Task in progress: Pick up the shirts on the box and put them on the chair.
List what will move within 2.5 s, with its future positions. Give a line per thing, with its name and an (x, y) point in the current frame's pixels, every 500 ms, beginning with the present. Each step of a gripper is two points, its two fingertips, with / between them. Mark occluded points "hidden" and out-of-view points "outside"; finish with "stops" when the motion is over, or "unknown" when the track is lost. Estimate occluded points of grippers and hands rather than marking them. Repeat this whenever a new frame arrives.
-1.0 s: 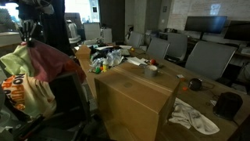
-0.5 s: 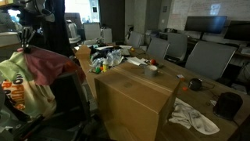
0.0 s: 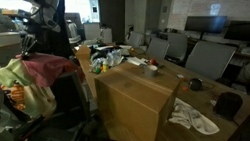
pink shirt: (50, 69) (52, 72) stops
light green shirt: (17, 73) (19, 78) (21, 80) (21, 80) (35, 92) (37, 92)
gripper: (25, 61)/(24, 60) (32, 67)/(32, 66) (33, 66)/(33, 66) (33, 65)/(32, 64) (35, 65)/(31, 61) (40, 60)/(33, 55)

